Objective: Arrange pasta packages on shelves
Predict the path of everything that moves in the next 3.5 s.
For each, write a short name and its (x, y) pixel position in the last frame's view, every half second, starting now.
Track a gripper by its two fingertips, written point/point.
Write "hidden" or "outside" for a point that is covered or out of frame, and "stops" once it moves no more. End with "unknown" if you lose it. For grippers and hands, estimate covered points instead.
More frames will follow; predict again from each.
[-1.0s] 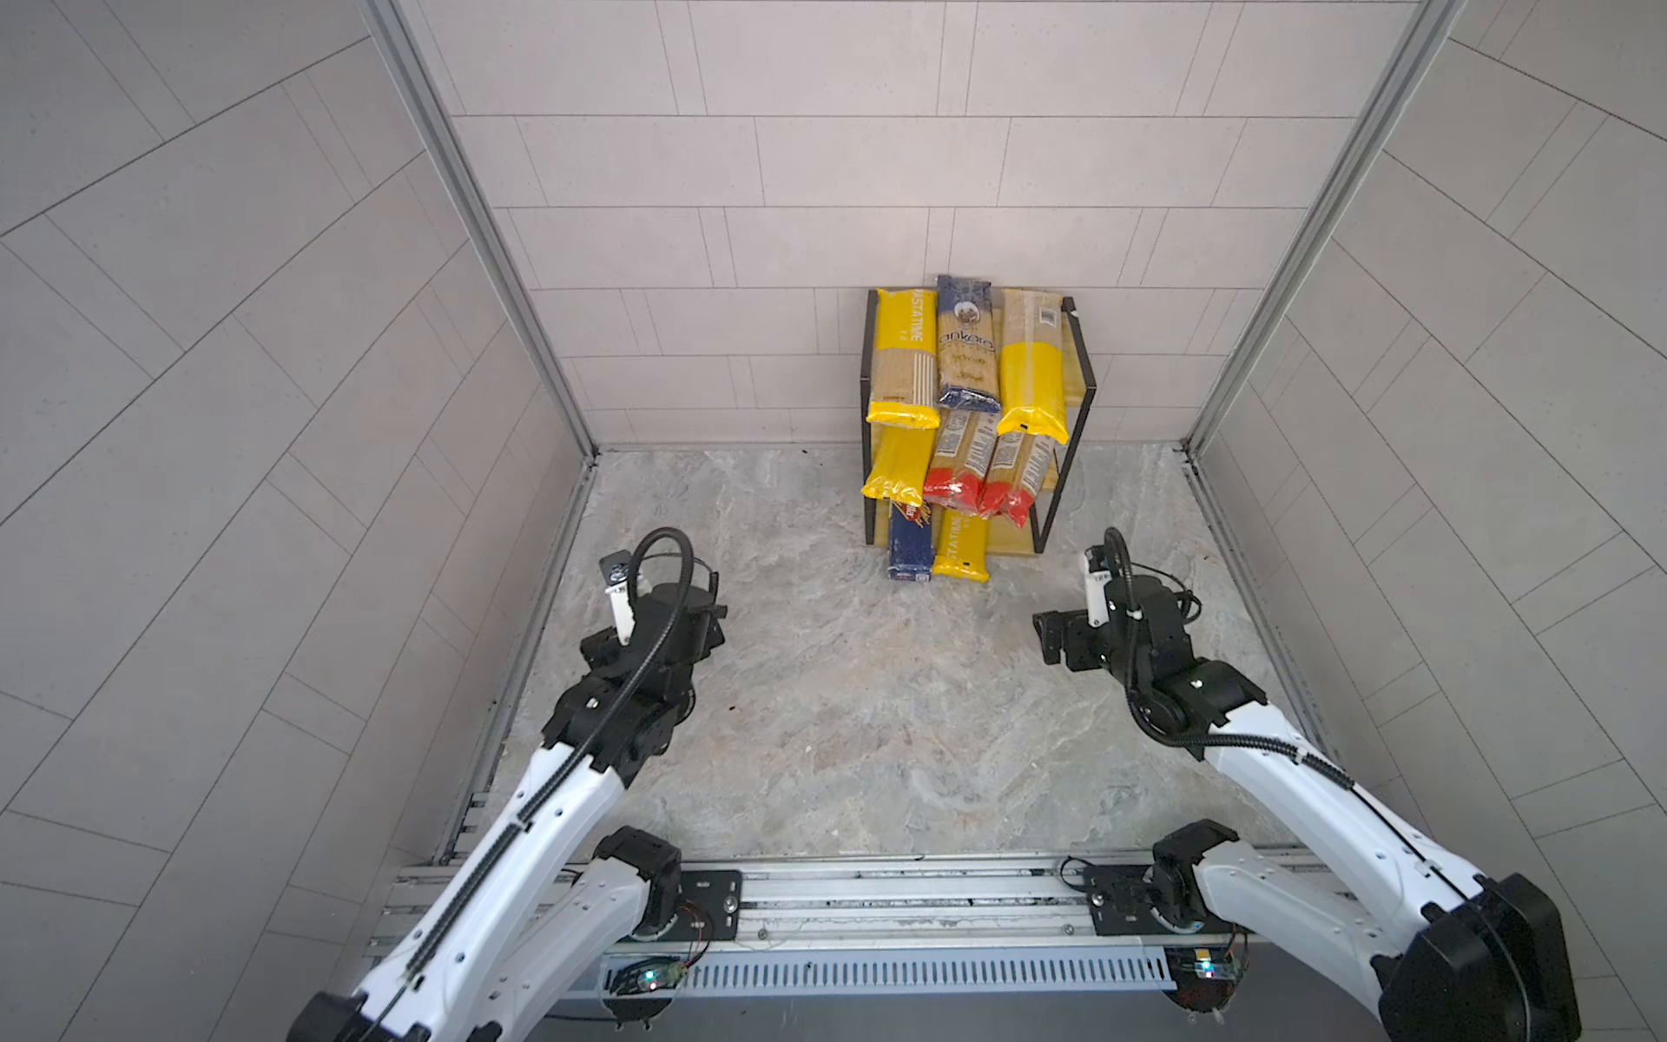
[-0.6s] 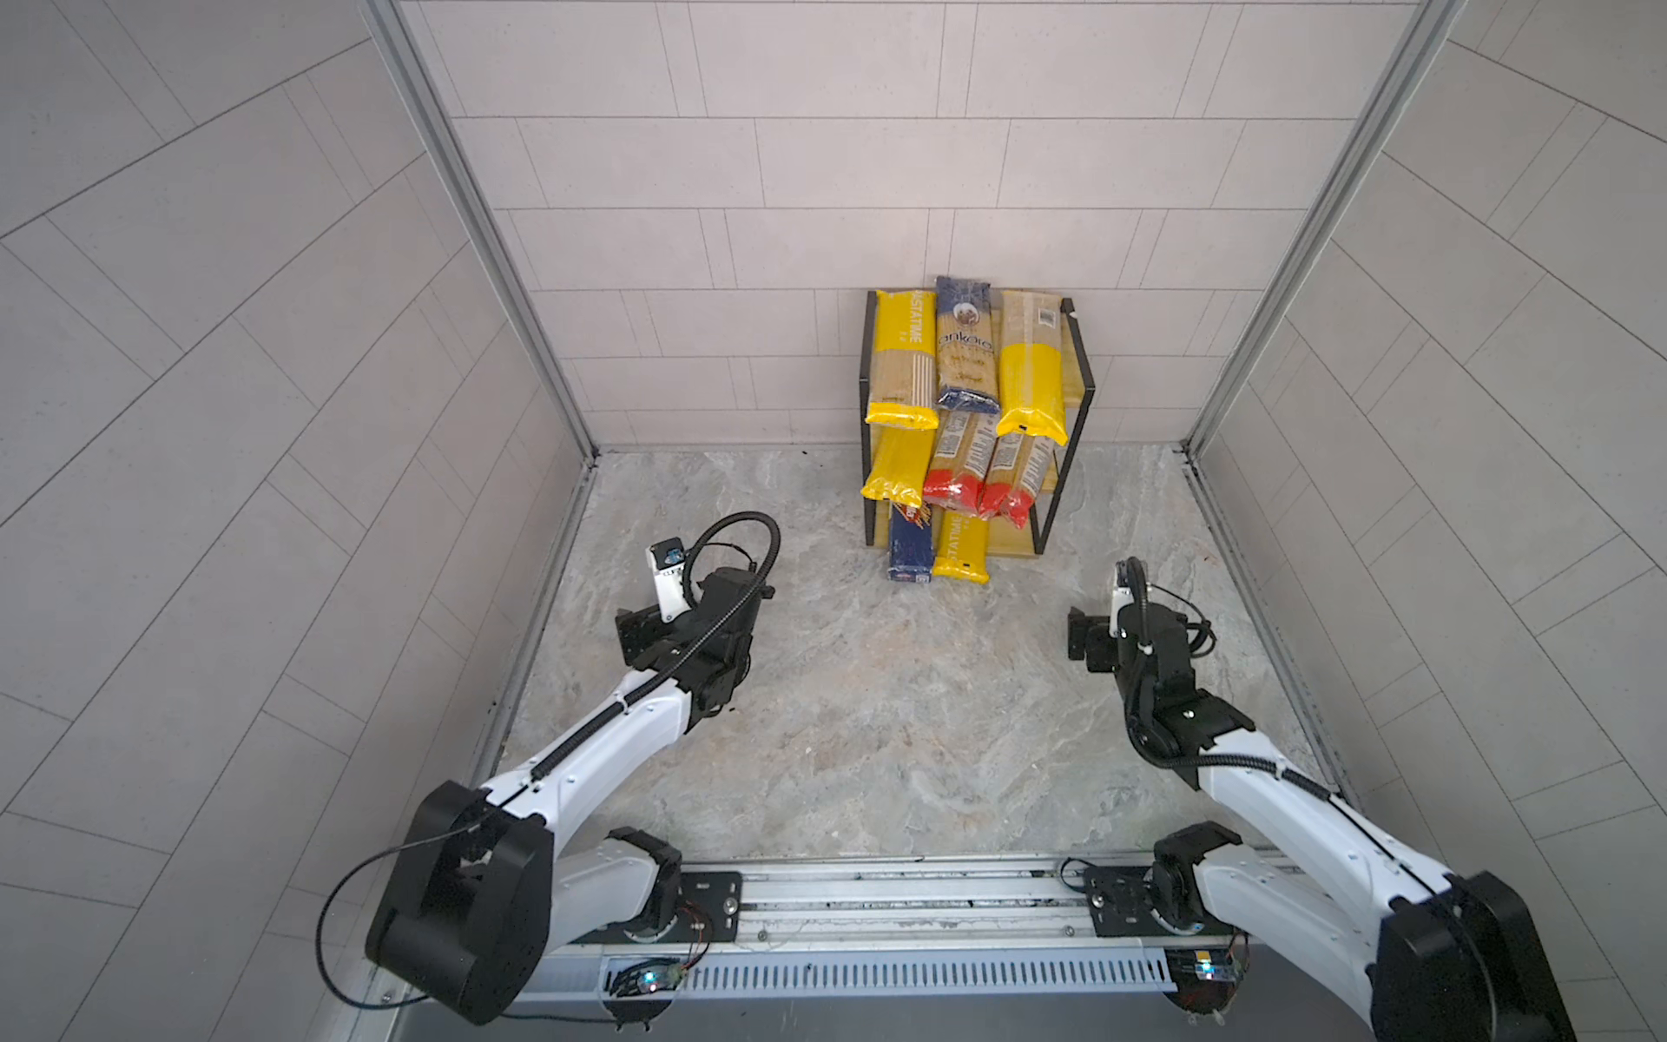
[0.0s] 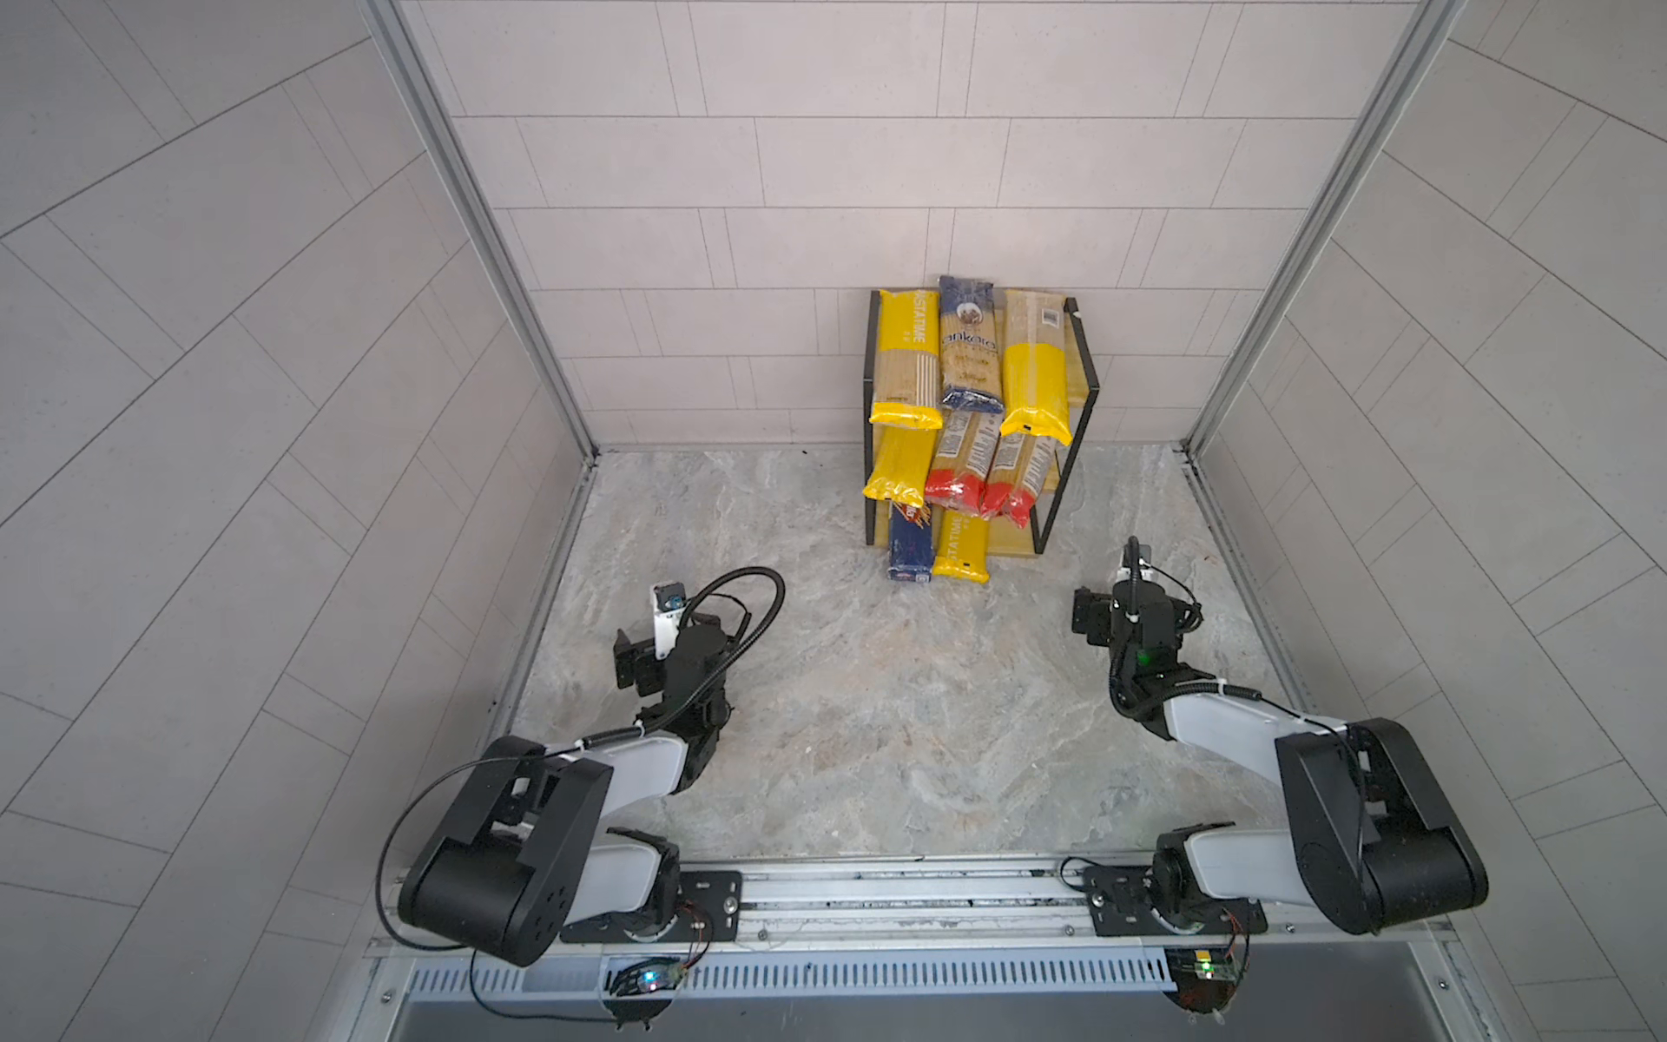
left gripper: (675, 651)/(706, 641) (673, 627)/(705, 621) (675, 605)/(706, 603) stops

